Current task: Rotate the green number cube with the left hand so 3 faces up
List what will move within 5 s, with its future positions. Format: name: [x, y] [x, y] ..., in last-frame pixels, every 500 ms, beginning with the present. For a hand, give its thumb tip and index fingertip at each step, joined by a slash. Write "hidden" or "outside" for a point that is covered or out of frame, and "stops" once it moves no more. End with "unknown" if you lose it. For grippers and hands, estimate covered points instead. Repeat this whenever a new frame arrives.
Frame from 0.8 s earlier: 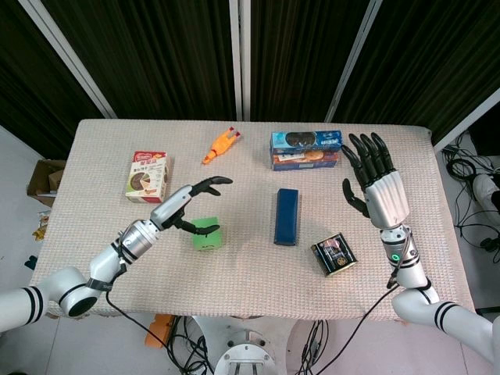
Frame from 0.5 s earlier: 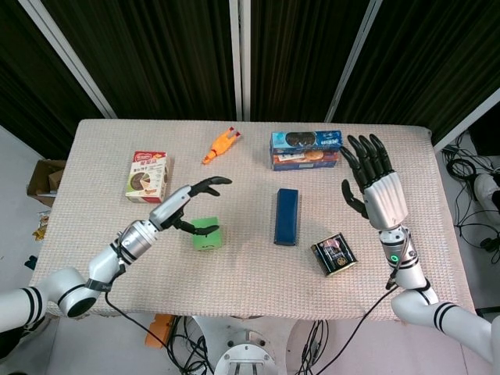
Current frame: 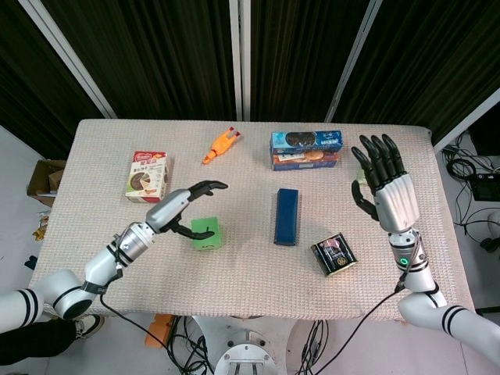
green number cube: [206, 234] [206, 234] [206, 234] [206, 234] [210, 232] [214, 229] [210, 230] [206, 233] [195, 237] stops
left robot hand: [214, 233]/[227, 186] [193, 246]/[201, 203] [203, 248]/[205, 206] [210, 249]/[211, 208] [209, 245]/[222, 208] [211, 242]/[219, 207] [208, 243]/[206, 210] [203, 246]/[203, 205] [187, 249]/[197, 209] [190, 255]/[213, 220] [193, 254]/[220, 221]
right robot hand: [355, 181]/[353, 148] [395, 191]/[398, 156] [421, 203]/[428, 166] [443, 212]/[453, 174] [444, 212]/[453, 175] [441, 213]/[450, 178] [434, 213]/[442, 178] [437, 213]/[445, 178] [448, 211]/[460, 175] [451, 211]/[463, 175] [452, 211]/[464, 175]

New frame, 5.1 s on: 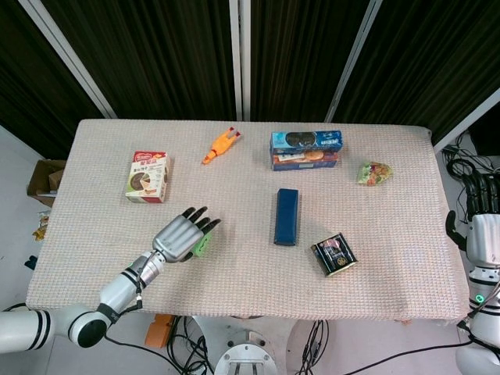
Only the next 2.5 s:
green number cube: [192, 237] [200, 236] [210, 235] [206, 238] [193, 242] [192, 244]
left robot hand: [193, 253]/[220, 220] [199, 251]/[219, 222] [206, 245]/[213, 216] [198, 249]/[203, 219] [185, 254]/[191, 208] [177, 264]/[191, 219]

